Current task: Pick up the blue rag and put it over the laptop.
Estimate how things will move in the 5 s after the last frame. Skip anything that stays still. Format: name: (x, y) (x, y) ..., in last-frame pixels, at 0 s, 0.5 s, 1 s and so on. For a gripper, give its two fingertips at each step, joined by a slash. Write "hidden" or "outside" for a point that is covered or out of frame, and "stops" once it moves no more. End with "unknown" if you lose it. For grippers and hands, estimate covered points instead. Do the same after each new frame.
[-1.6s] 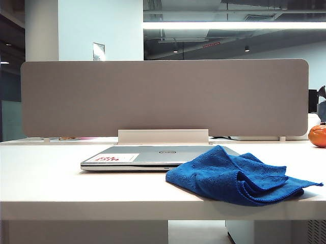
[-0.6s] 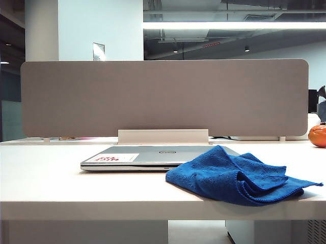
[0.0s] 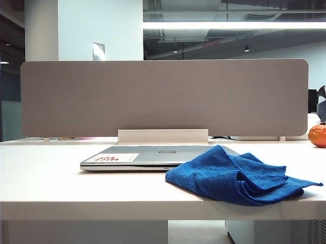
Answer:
robot's left gripper: outside outside outside (39, 57)/(40, 55) (88, 104)/(89, 103) (134, 126)/(135, 125) (174, 154)/(176, 152) (193, 177)/(204, 165) (197, 192)/(225, 154) (221, 194)/(245, 155) (227, 208)/(253, 165)

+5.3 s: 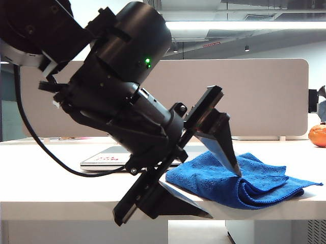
blue rag: (239, 180) (239, 180) (240, 179) (249, 163) (259, 146) (251, 129) (207, 100) (162, 99) (165, 118) (156, 142) (155, 146)
robot's left gripper: (210, 215)/(238, 176) (209, 206)/(229, 178) (217, 195)/(233, 171) (225, 186)/(227, 184) (245, 128)/(247, 126) (240, 94)/(241, 92) (205, 62)/(207, 60) (167, 63)/(169, 62) (168, 85)/(169, 85) (162, 124)/(163, 124) (150, 145)/(163, 142)

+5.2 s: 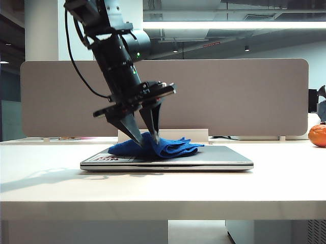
robot's left gripper: (143, 145)/(158, 141) (133, 112)/(138, 111) (122, 83)/(123, 83) (95, 20)/(96, 20) (60, 23)/(62, 23) (26, 58)/(28, 58) (18, 63)/(19, 63) outside/(1, 36) outside outside outside

